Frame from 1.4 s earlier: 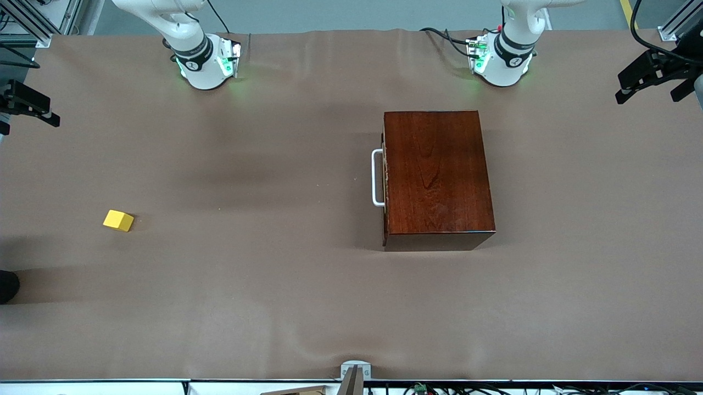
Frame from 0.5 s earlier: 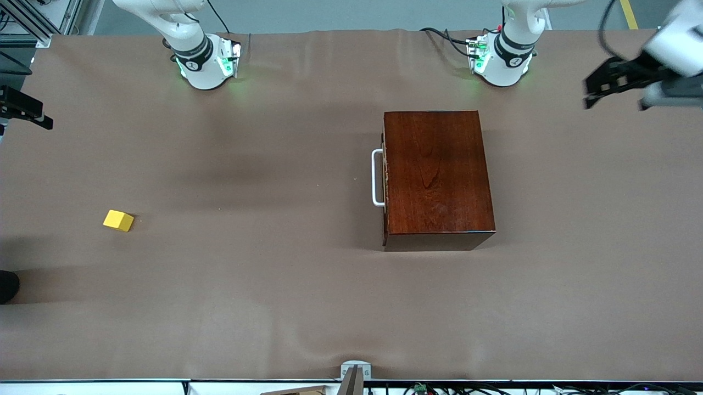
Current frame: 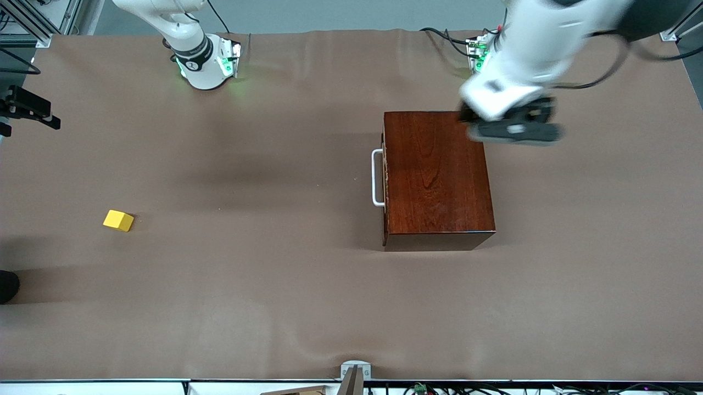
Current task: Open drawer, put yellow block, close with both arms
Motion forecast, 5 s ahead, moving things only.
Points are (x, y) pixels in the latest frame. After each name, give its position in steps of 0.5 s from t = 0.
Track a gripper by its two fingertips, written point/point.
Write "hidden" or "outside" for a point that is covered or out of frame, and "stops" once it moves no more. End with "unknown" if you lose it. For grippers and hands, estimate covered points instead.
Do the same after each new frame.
wooden drawer with white handle: (424, 179) (424, 179) (424, 179) (424, 179) (424, 179) (424, 179) (424, 179) (414, 179) (399, 180) (379, 181) (372, 181)
robot's left gripper: (471, 129)/(517, 132) (376, 146)/(414, 148) (336, 156)/(369, 152) (337, 170)/(368, 162) (343, 176)/(372, 167) (349, 181)/(377, 173) (348, 182)/(376, 176) (340, 185)/(368, 177) (318, 185)/(347, 178) (296, 184)/(326, 178) (281, 180)/(312, 174)
robot's right gripper: (12, 132)/(58, 125) (12, 132)/(58, 125) (10, 132)/(56, 126) (10, 134)/(56, 128) (11, 134)/(56, 129) (13, 136)/(58, 131) (4, 137)/(51, 133) outside/(46, 148) outside/(38, 167) (12, 193)/(54, 194) (28, 200)/(62, 204)

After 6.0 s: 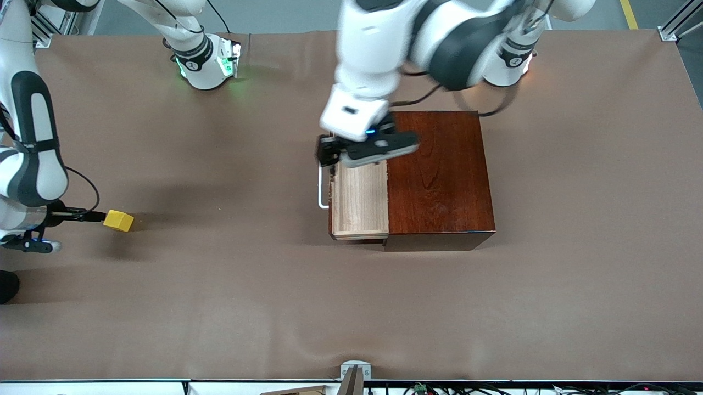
yellow block: (119, 221) (119, 221) (118, 221) (119, 217) (122, 208) (125, 199) (142, 180) (167, 161) (209, 144) (255, 144) (297, 156)
robot's left gripper: (334, 173)/(374, 163) (455, 183)/(499, 172) (572, 179)/(617, 168) (640, 162)/(691, 155) (645, 149)/(696, 145) (613, 138)/(660, 135) (615, 129)/(663, 126) (618, 128)/(666, 124) (624, 124)/(673, 119) stops
robot's right gripper: (72, 212)/(101, 216) (82, 216)/(111, 220) (96, 215)/(122, 219) (106, 217)/(122, 219) (106, 210)/(122, 211) (115, 194)/(132, 197) (131, 174)/(148, 179) (155, 152)/(172, 161) (204, 137)/(219, 151) (250, 134)/(259, 152) (299, 146)/(302, 166)

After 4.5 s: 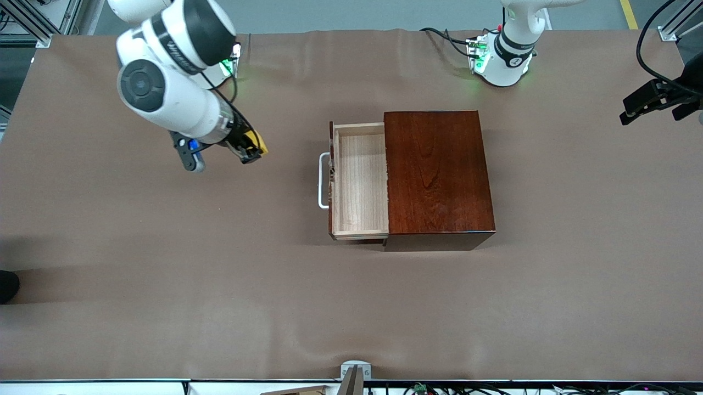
yellow block: (254, 144) (296, 156) (332, 163) (352, 165) (358, 167) (355, 171) stops
robot's left gripper: (624, 121)/(673, 117) (624, 122)/(673, 117) (629, 124)/(677, 119) (628, 124)/(676, 119) (625, 124)/(673, 119) (606, 124)/(655, 121) (542, 132)/(588, 133) (441, 157)/(481, 155) (363, 178)/(398, 168) (313, 180)/(342, 165) (287, 186)/(311, 169)
robot's right gripper: (249, 134)/(258, 152) (298, 146)/(301, 165) (335, 155)/(336, 174) (359, 157)/(361, 176) (360, 161)/(361, 178) (355, 161)/(357, 182) (342, 152)/(344, 185) (294, 151)/(300, 188) (230, 150)/(240, 188) (180, 152)/(194, 189) (130, 151)/(152, 183)

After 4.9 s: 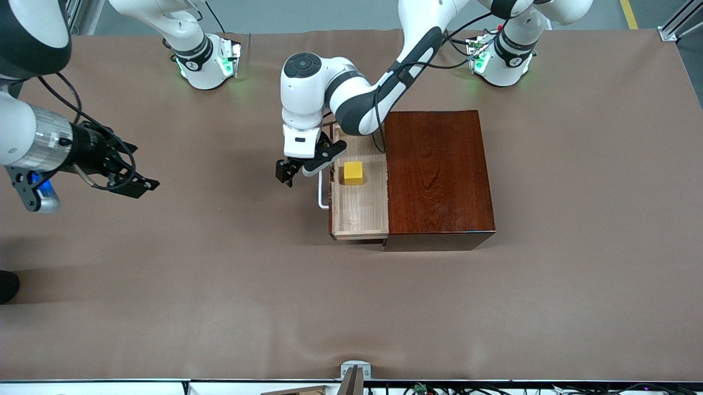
yellow block: (353, 172) (353, 172) (355, 171) (379, 170) hidden hidden hidden hidden hidden hidden hidden
wooden drawer with white handle: (372, 181) (372, 181) (376, 180) (405, 179) (419, 179) stops
robot's left gripper: (289, 184)/(314, 168) (288, 190)/(308, 171) (300, 192)/(315, 170) (337, 200)/(348, 173) (356, 200)/(365, 172) (360, 200)/(368, 172) (351, 191)/(362, 164) (347, 183)/(364, 155) (412, 177)/(436, 145) (492, 156)/(524, 127) (597, 151)/(641, 130)
robot's right gripper: (136, 152)/(156, 185) (91, 150)/(118, 176) (49, 141)/(85, 155) (32, 133)/(74, 141) (35, 127)/(78, 129) (25, 127)/(70, 128) (29, 122)/(75, 122) stops

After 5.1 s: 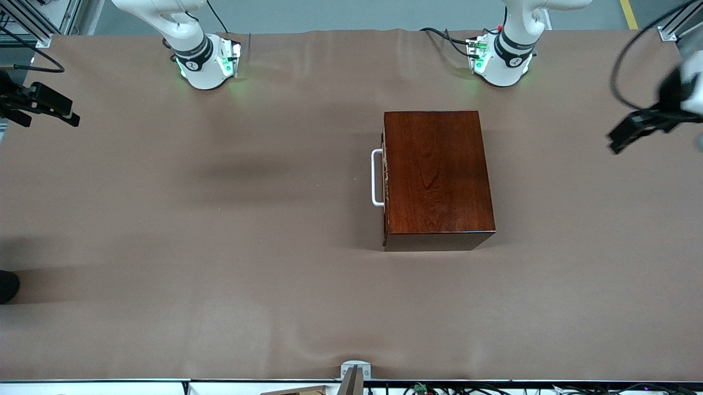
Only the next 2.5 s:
robot's left gripper: (610, 151)/(655, 131) (677, 138)/outside (651, 140)/outside (625, 138)/(675, 137) (603, 123)/(653, 120) (599, 120)/(649, 117)

